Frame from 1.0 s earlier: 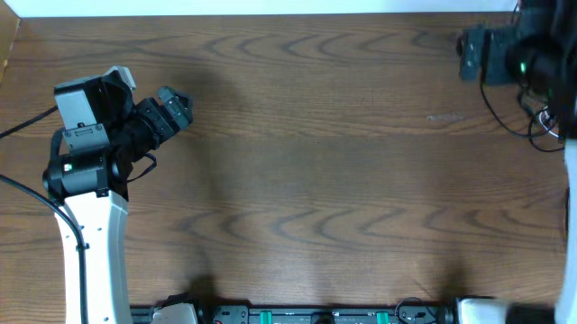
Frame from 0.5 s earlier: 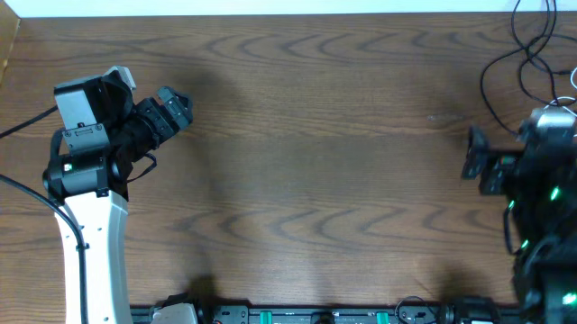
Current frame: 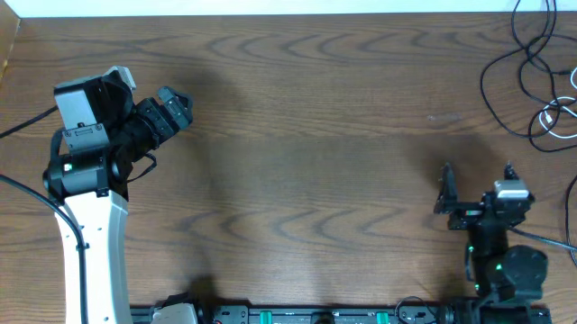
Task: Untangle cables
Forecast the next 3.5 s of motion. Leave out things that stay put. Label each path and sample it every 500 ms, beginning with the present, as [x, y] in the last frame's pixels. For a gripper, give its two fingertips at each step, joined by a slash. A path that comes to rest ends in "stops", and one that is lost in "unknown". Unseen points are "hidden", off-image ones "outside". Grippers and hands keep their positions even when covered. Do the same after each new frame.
robot's left gripper: [151, 123]/[188, 100] [151, 123]/[188, 100] [151, 123]/[188, 100] [151, 123]/[188, 100] [135, 126]/[184, 117] [167, 170]/[215, 174] [169, 183]/[216, 185] [169, 183]/[216, 184]
robot's right gripper: [445, 168]/[501, 168] [431, 180]/[480, 180] stops

